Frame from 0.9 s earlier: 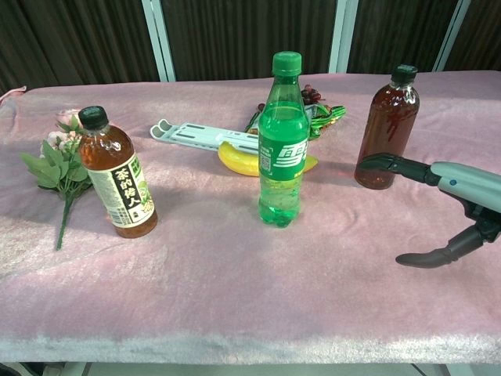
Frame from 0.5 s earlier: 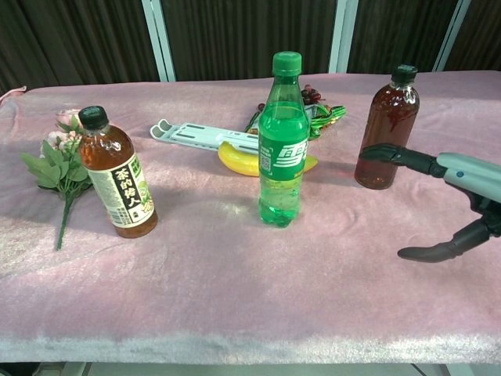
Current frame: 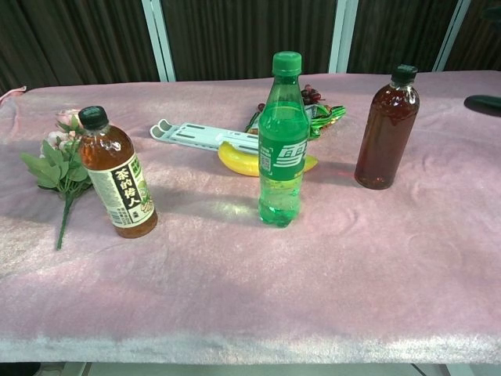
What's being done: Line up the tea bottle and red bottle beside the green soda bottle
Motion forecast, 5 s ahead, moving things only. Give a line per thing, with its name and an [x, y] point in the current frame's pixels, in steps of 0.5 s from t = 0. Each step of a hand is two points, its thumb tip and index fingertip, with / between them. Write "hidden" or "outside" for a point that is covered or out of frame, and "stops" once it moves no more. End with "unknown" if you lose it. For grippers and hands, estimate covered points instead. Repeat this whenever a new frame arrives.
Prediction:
dark red bottle with black cap: [387, 131] [387, 131] [387, 131] [386, 130] [381, 131] [353, 145] [347, 158] [348, 167] stops
right robot hand: [466, 102]/[482, 14] [460, 117]/[472, 43] [411, 136]/[408, 83] [377, 138]/[375, 102] [366, 123]/[370, 95] [335, 141]/[337, 111] [327, 156]/[329, 124] [340, 163]/[333, 112] [365, 156]/[351, 76] [499, 66]/[484, 30] [499, 78]/[492, 40]

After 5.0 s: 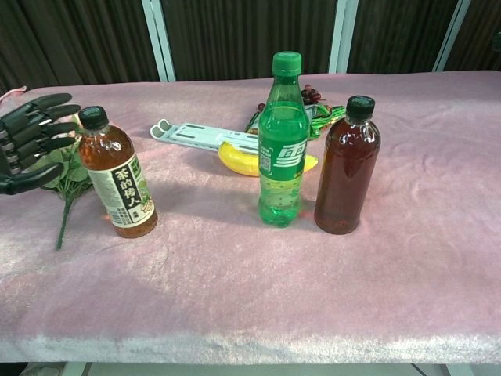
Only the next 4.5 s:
tea bottle with cream label: [117, 175] [117, 175] [124, 174] [124, 172] [157, 152] [195, 159] [208, 169] [204, 168] [197, 168] [197, 168]
left robot hand: [61, 167]/[70, 96] [101, 185]/[109, 122] [129, 192]/[143, 140] [135, 181]/[139, 140] [170, 164]/[169, 125] [209, 172]/[206, 132] [222, 183]/[220, 142] [217, 183]/[215, 136] [116, 155]/[125, 79] outside
right robot hand: [499, 78]/[492, 40] outside outside outside [499, 106]/[487, 63] [499, 114]/[484, 68] [499, 110]/[491, 65] [499, 112]/[488, 67] [499, 112]/[491, 67] outside

